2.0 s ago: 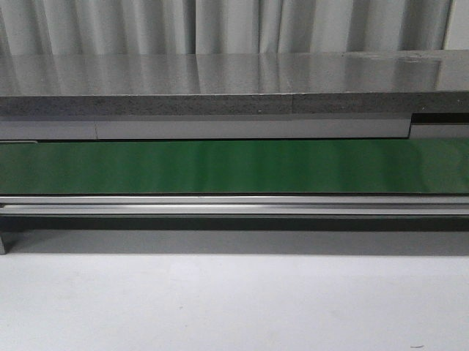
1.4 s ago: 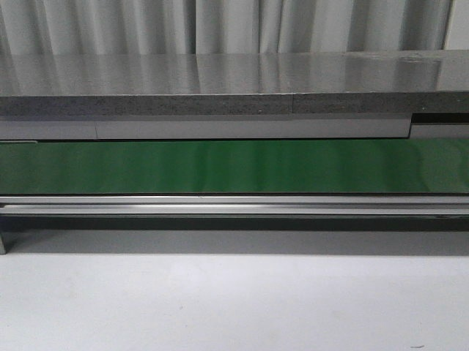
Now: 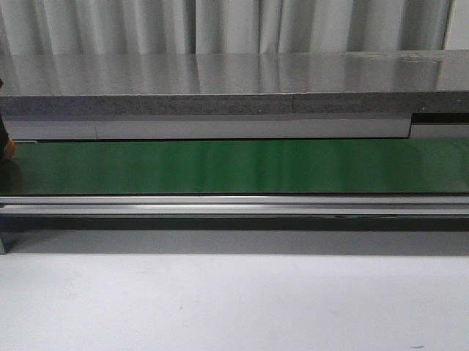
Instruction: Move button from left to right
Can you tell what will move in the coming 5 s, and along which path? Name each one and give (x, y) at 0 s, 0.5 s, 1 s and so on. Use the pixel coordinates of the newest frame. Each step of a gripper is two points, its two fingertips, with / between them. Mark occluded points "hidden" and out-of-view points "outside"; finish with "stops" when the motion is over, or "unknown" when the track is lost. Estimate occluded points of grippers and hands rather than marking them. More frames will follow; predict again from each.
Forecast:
black push button with yellow cap: (6, 151) (18, 156) (38, 158) (67, 158) (98, 158) (128, 158) (160, 157) (190, 157) (222, 157) (254, 157) (285, 157)

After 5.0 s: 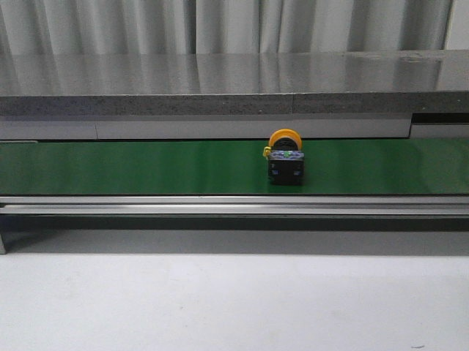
black push button with yellow cap: (285, 157) (319, 157) (355, 157) hidden hidden hidden hidden hidden hidden hidden hidden
robot's right gripper: outside (356, 131)/(420, 134) (322, 156)/(378, 155) (339, 164)/(374, 161) outside outside outside outside outside outside outside

